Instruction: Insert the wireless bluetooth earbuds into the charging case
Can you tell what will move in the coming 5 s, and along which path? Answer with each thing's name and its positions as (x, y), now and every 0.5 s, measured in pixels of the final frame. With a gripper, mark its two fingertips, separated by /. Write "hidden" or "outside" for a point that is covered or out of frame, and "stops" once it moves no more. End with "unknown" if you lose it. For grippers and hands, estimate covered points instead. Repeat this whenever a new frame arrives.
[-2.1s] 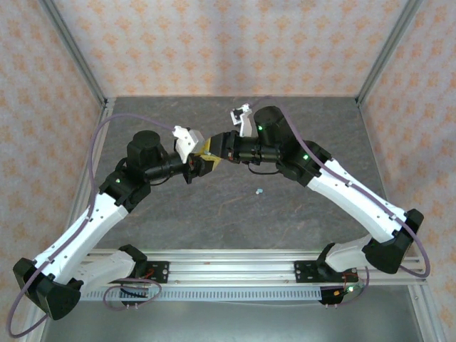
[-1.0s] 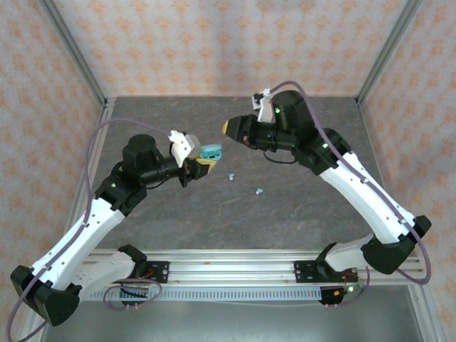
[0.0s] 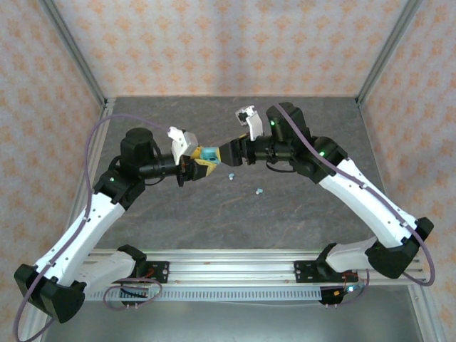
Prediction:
robot's left gripper: (211, 155)/(214, 163) (210, 156)/(213, 164) (211, 156)/(214, 164) (212, 157)/(214, 164) (211, 160)/(212, 168) (205, 154)/(211, 173) (204, 154)/(210, 172) (208, 151)/(213, 166) (211, 158)/(213, 163) (211, 157)/(213, 163) (206, 159)/(209, 165)
robot's right gripper: (217, 152)/(229, 145) (212, 148)/(224, 139) (211, 159)/(223, 146) (212, 159)/(222, 145) (218, 149)/(218, 148) (212, 150)/(212, 149) (216, 145)/(216, 145) (218, 145)/(218, 144) (220, 144)/(220, 144) (220, 147)/(225, 139) (238, 114)/(253, 108)

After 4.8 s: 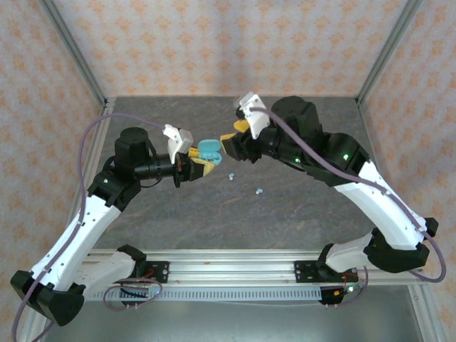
turquoise charging case: (209, 152) (205, 156) (202, 159) (201, 162) (200, 164) (199, 165) (198, 163) (199, 157) (200, 150) stops
light blue earbud: (231, 176) (231, 176) (231, 176) (230, 176) (231, 175) (233, 176) (234, 174) (238, 152) (216, 151) hidden hidden
robot's left gripper: (209, 157)/(212, 163) (203, 161)/(206, 167) (201, 164)/(204, 169) (201, 166)/(204, 171) (198, 169)/(202, 174) (198, 171)/(201, 176) (197, 170)/(201, 175) (198, 163)/(202, 168) (200, 153)/(204, 159) stops
robot's right gripper: (223, 138)/(235, 126) (237, 134)/(250, 134) (233, 171)/(241, 173) (227, 175)/(235, 178) (227, 171)/(233, 173) (229, 175)/(235, 175) (232, 177)/(234, 177) (236, 151)/(237, 152) (228, 148)/(228, 148) (200, 153)/(200, 153) (198, 152)/(198, 152)

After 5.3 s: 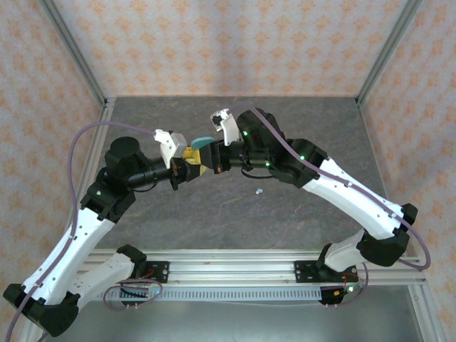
turquoise charging case: (203, 149) (202, 150) (201, 150) (201, 153) (201, 157) (198, 162) (195, 165) (195, 165) (193, 168) (192, 170) (191, 172)
light blue earbud: hidden hidden (204, 156) (204, 159) (204, 164) (201, 168) (199, 171) (199, 171) (198, 173) (197, 176) (196, 177)
robot's left gripper: (203, 153)/(206, 160) (202, 155)/(206, 161) (200, 154)/(204, 160) (201, 156)/(204, 161) (201, 163)/(204, 169) (197, 167)/(201, 173) (193, 170)/(197, 176) (193, 170)/(197, 176) (193, 172)/(197, 178) (191, 174)/(195, 180) (190, 176)/(194, 181)
robot's right gripper: (197, 154)/(199, 154) (198, 155)/(205, 153) (211, 141)/(220, 140) (264, 157)/(272, 162) (257, 184)/(267, 190) (253, 189)/(265, 196) (244, 179)/(256, 183) (252, 184)/(262, 182) (257, 187)/(262, 182) stops

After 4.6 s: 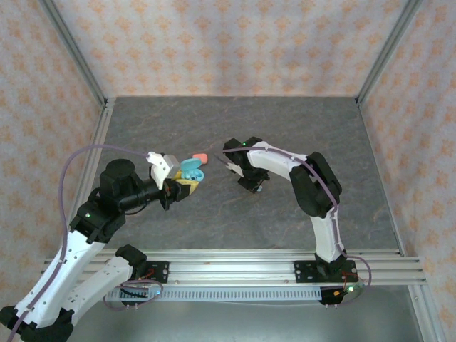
turquoise charging case: (192, 170) (190, 172) (191, 172) (197, 167) (204, 161) (208, 159) (209, 160) stops
light blue earbud: (197, 176) (195, 178) (196, 178) (202, 173) (208, 168) (212, 165) (213, 167) (217, 167) stops
light blue earbud: (259, 188) (260, 189) (261, 188) (256, 178) (251, 168) (239, 162) (217, 162) (214, 162) (217, 163) (214, 163) (210, 163)
robot's left gripper: (191, 175)/(195, 180) (190, 176)/(194, 182) (189, 178)/(193, 184) (190, 177)/(194, 183) (203, 166)/(206, 172) (207, 162)/(210, 169) (209, 163)/(212, 170) (213, 165)/(215, 171) stops
robot's right gripper: (256, 189)/(260, 182) (257, 190)/(261, 184) (258, 191)/(261, 188) (262, 188)/(262, 188) (257, 166)/(257, 166) (236, 161)/(236, 161) (222, 160)/(222, 160) (219, 160)/(220, 160) (225, 162)/(225, 162) (220, 162)/(224, 162) (216, 160)/(224, 159)

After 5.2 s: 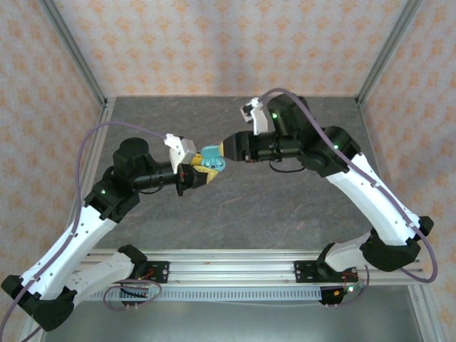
turquoise charging case: (212, 158) (212, 155) (214, 154) (212, 150) (213, 147) (224, 147) (230, 171) (233, 178) stops
robot's left gripper: (212, 162)/(215, 169) (212, 160)/(215, 167) (214, 154)/(217, 159) (212, 151)/(215, 155) (210, 149)/(218, 160) (194, 151)/(213, 170) (165, 164)/(189, 179) (148, 174)/(175, 184) (148, 169)/(176, 177) (136, 175)/(163, 173) (141, 166)/(167, 166)
robot's right gripper: (221, 150)/(229, 149) (213, 139)/(224, 141) (214, 146)/(223, 153) (214, 143)/(216, 147) (214, 137)/(216, 141) (231, 140)/(233, 144) (233, 168)/(236, 169) (234, 173)/(238, 175) (236, 164)/(252, 168) (298, 156)/(324, 161) (312, 160)/(336, 167)

